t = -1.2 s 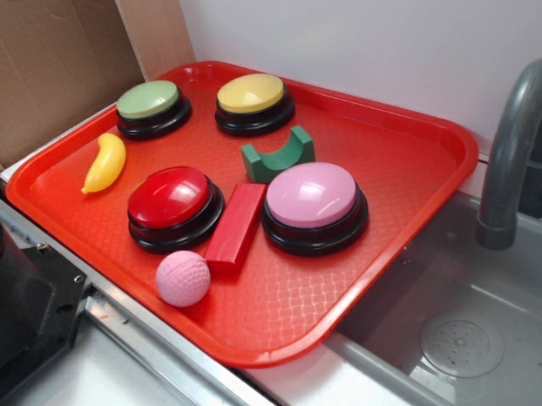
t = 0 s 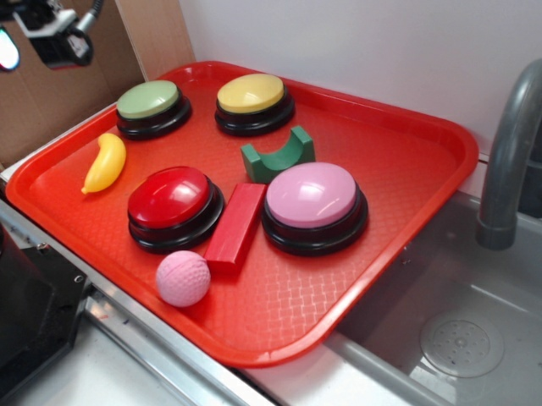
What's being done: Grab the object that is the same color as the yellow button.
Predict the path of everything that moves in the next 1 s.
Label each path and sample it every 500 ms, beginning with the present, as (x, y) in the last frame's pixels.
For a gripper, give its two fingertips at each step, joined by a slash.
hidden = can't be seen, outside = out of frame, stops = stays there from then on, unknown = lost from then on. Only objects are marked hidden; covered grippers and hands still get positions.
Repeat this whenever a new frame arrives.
robot's right gripper: (19, 64)/(78, 59) (53, 118)/(113, 108) (82, 158)/(139, 150)

